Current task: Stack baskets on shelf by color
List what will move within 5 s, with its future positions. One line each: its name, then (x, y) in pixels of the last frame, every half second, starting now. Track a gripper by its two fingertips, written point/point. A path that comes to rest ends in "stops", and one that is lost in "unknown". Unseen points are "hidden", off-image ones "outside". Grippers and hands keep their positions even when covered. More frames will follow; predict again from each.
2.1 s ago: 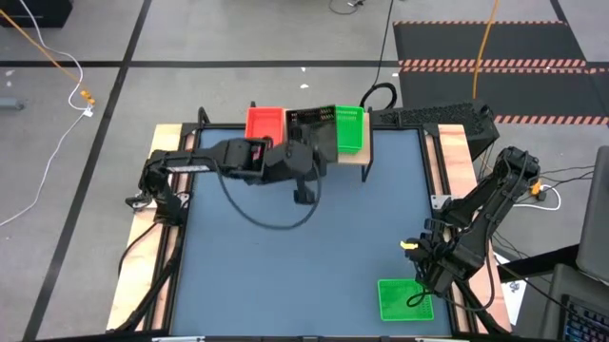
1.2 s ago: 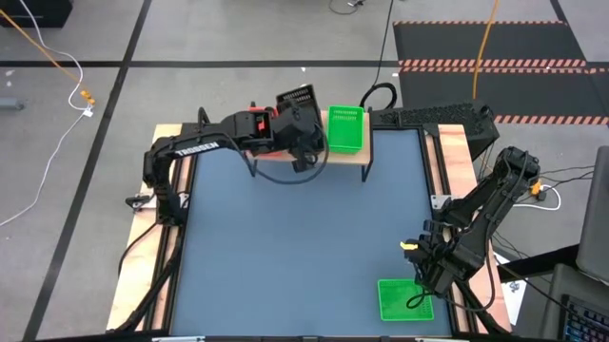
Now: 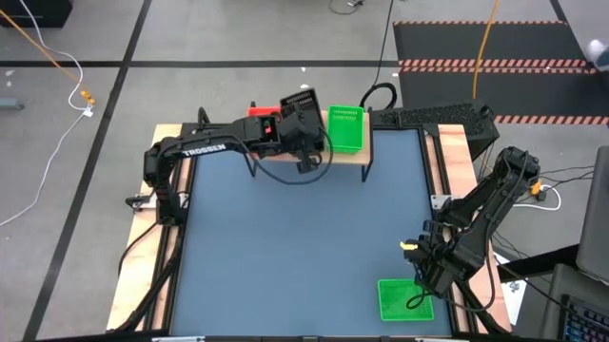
black plastic basket: (303, 115) (303, 115) (302, 117) (301, 119) (301, 119) (301, 121) (303, 123) (303, 123) stops
robot's left gripper: (315, 135)/(315, 136) (315, 135)/(315, 136) (312, 138)/(312, 140) (312, 138)/(312, 140) (312, 139)/(312, 140) (310, 141)/(310, 143) (310, 141)/(310, 143) (310, 140)/(310, 143) (305, 137)/(308, 148) (317, 143)/(318, 158) (306, 135)/(309, 148)

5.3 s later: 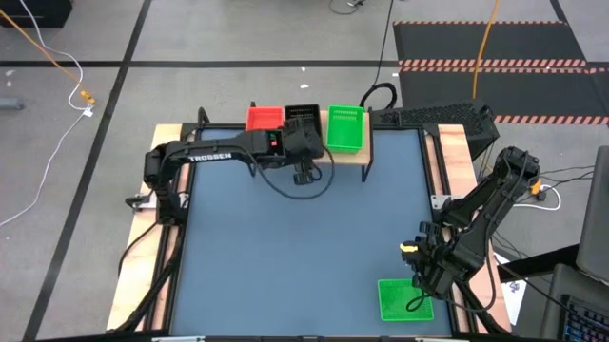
green plastic basket: (405, 300) (405, 300) (405, 300) (405, 300) (405, 300) (405, 298) (402, 286) (390, 262) (371, 215) (361, 180) (358, 165)
robot's left gripper: (311, 142)/(313, 155) (354, 186)/(354, 201) (368, 243)/(364, 258) (390, 268)/(383, 282) (386, 290)/(376, 300) (383, 292)/(376, 298) (381, 293)/(379, 294) (377, 276)/(376, 277) (359, 235)/(359, 236) (354, 193)/(354, 195) (353, 178)/(353, 180)

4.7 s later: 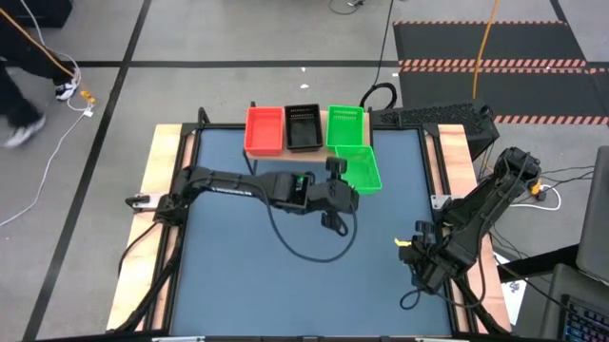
green plastic basket: (359, 169) (357, 161) (354, 151) (346, 133) (350, 194) (347, 201) (348, 201) (348, 201) (348, 194) (348, 164) (347, 134)
robot's left gripper: (354, 188)/(354, 188) (353, 176)/(353, 178) (352, 167)/(352, 169) (346, 137)/(347, 140) (342, 135)/(343, 137) (342, 191)/(342, 193) (343, 211)/(342, 221) (343, 218)/(341, 227) (340, 222)/(340, 223) (346, 216)/(346, 217) (348, 156)/(348, 157)

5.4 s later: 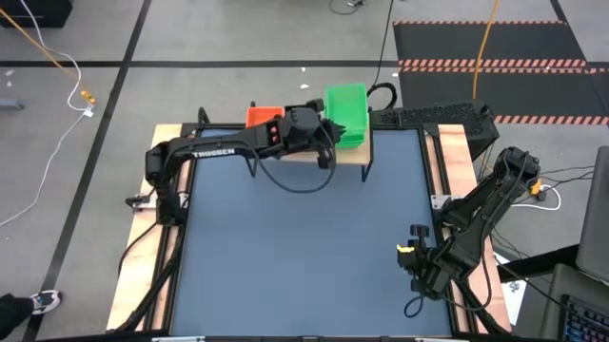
robot's left gripper: (345, 128)/(345, 130) (345, 128)/(345, 131) (344, 131)/(344, 136) (350, 126)/(351, 140) (342, 135)/(342, 142) (349, 134)/(349, 135) (357, 129)/(357, 131) stops

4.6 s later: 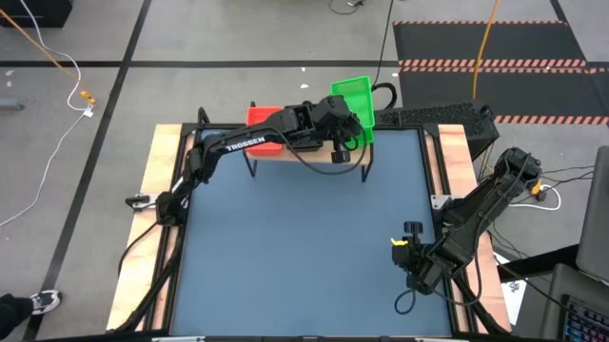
green plastic basket: (352, 103) (352, 103) (350, 104) (352, 103) (352, 103) (350, 104) (351, 104) (350, 104) (349, 106) (350, 114) (351, 122)

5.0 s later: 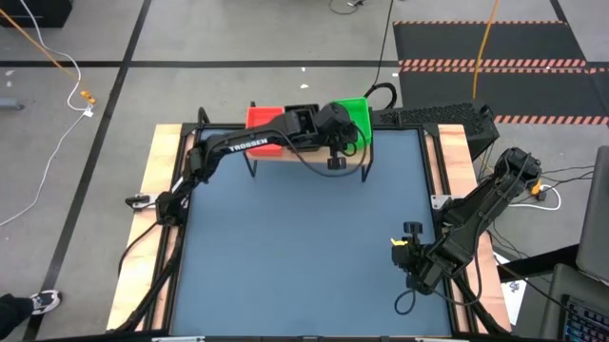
robot's left gripper: (351, 138)/(351, 140) (351, 131)/(351, 142) (347, 131)/(348, 144) (348, 148)/(349, 160) (314, 159)/(316, 172) (273, 179)/(275, 190) (247, 182)/(247, 183) (242, 181)/(243, 182) (240, 188)/(240, 188) (239, 198)/(239, 198) (239, 202)/(239, 202)
robot's right gripper: (397, 259)/(397, 251) (397, 259)/(396, 251) (395, 263)/(394, 254) (392, 266)/(391, 257) (385, 268)/(384, 259) (350, 257)/(348, 247) (349, 212)/(349, 211) (379, 198)/(379, 198) (394, 203)/(394, 203) (388, 212)/(388, 212) (389, 219)/(389, 219)

